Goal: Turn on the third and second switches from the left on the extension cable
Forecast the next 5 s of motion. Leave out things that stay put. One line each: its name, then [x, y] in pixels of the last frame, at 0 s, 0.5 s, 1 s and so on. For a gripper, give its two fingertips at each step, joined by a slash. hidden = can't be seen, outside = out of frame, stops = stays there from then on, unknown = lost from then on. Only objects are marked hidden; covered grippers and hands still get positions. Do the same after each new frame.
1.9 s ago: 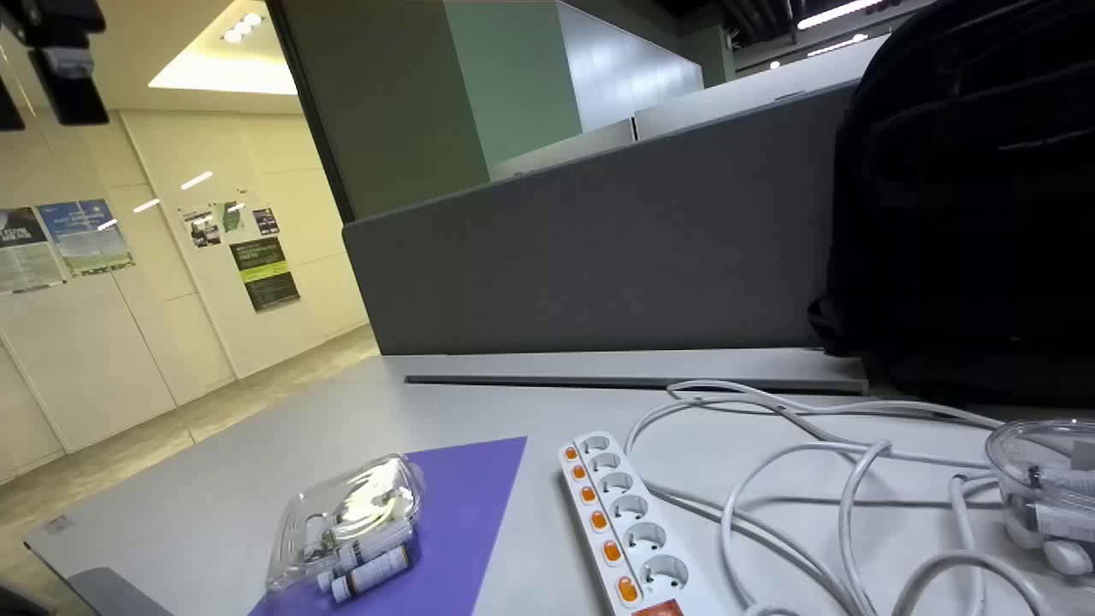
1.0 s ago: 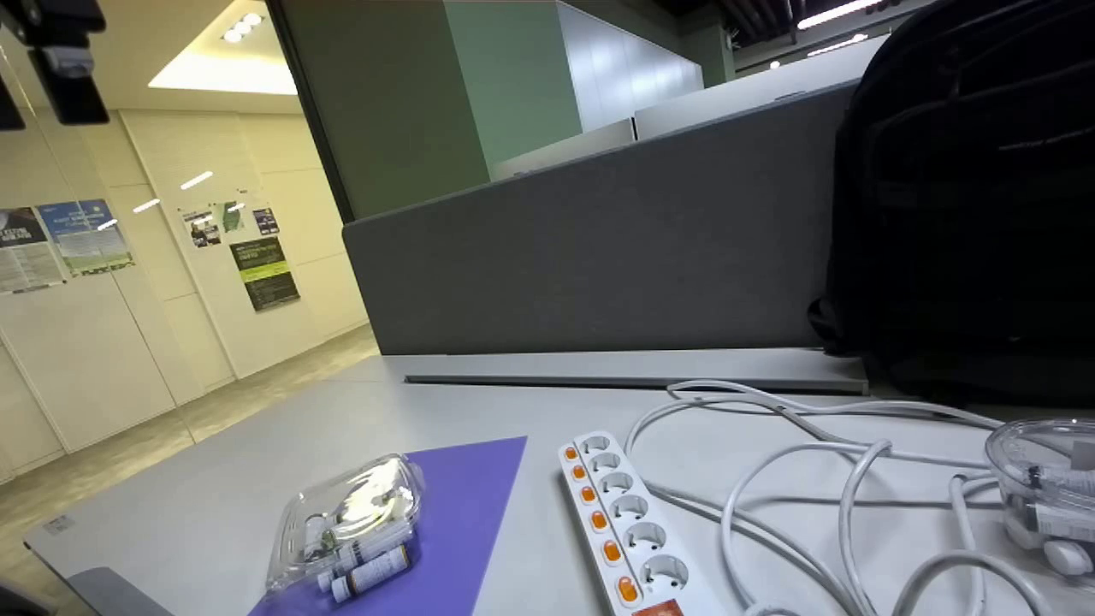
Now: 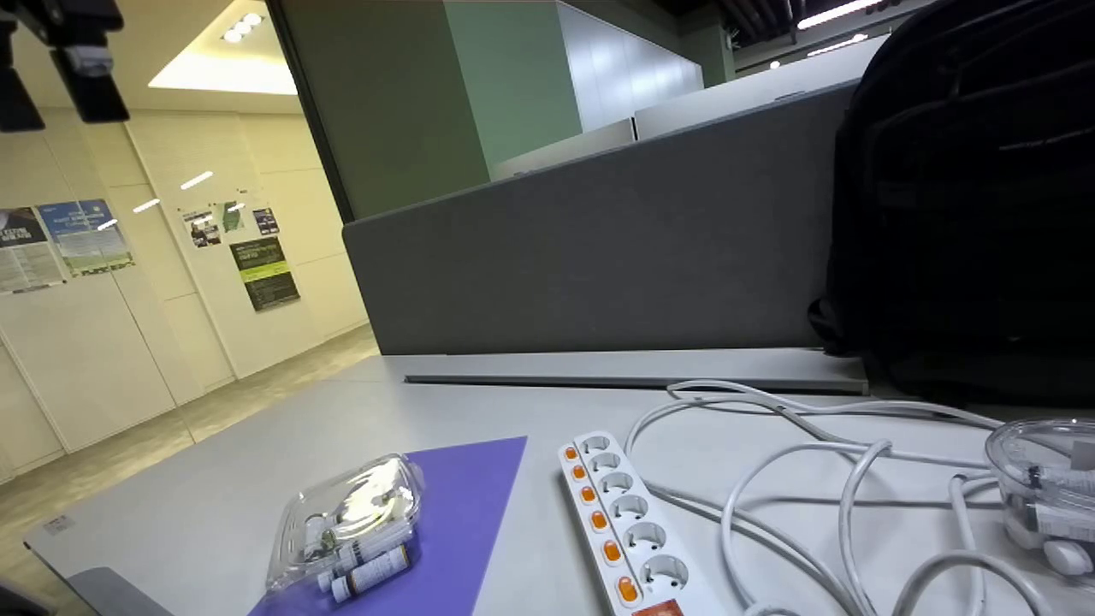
gripper: [106, 118]/[25, 126] [295, 148]/[228, 159] [473, 241]/[407, 254] [542, 326]/[474, 327] [573, 371]/[535, 369] [552, 400]/[551, 400] [551, 396]/[550, 396] [581, 433]/[580, 433] [588, 487]/[588, 486] [578, 498]/[577, 498] [574, 483]/[573, 483]

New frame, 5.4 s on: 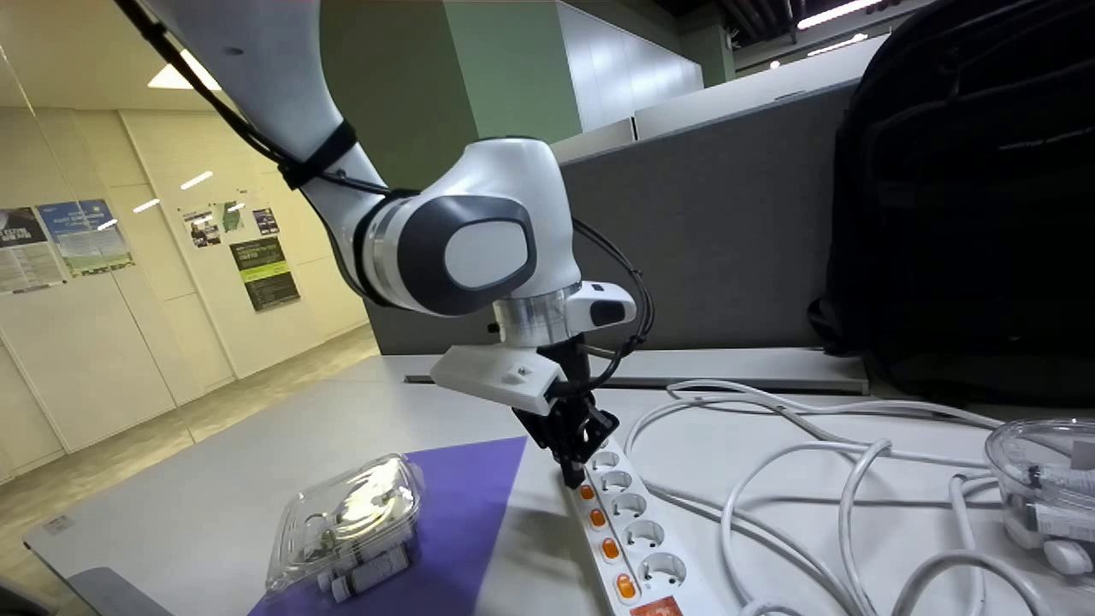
white power strip with orange switches: [631, 527] [637, 525] [638, 527] [647, 531] stops
gripper: [577, 482]/[576, 482] [584, 482]/[583, 481] [584, 482]/[584, 481] [599, 489]/[599, 489] [602, 489]/[601, 488] [584, 472]/[583, 472] [586, 454]/[586, 453] [592, 458]/[592, 458] [598, 468]/[598, 467] stops

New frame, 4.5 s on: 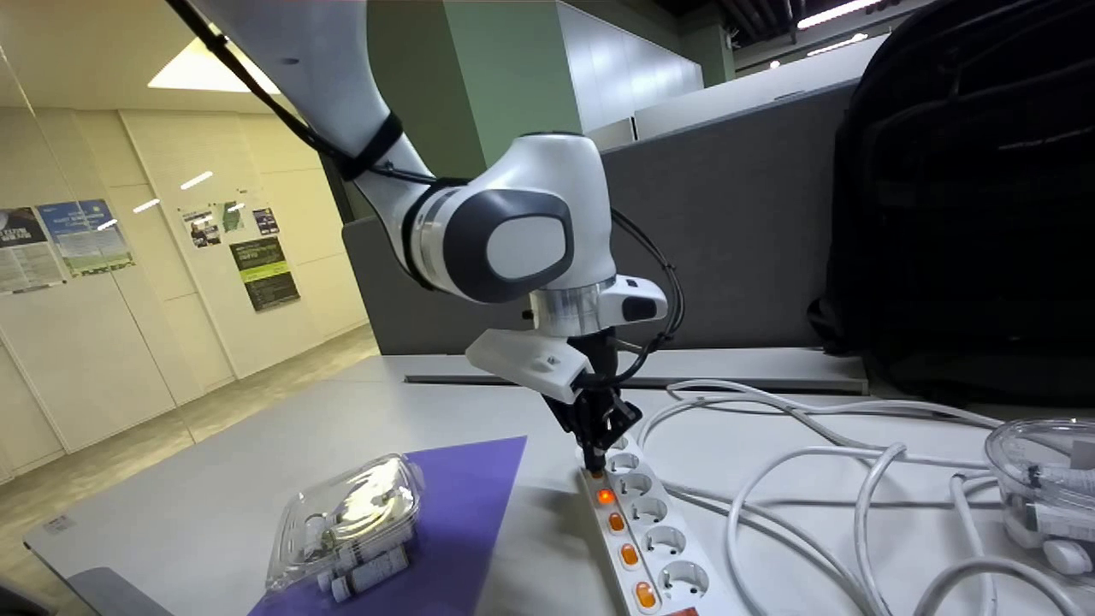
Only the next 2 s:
white power strip with orange switches: [652, 530] [652, 530] [652, 530] [647, 528] [629, 527]
gripper: [598, 468]/[597, 467] [598, 467]/[597, 467] [598, 466]/[598, 466] [597, 466]/[597, 466] [553, 466]/[553, 466]

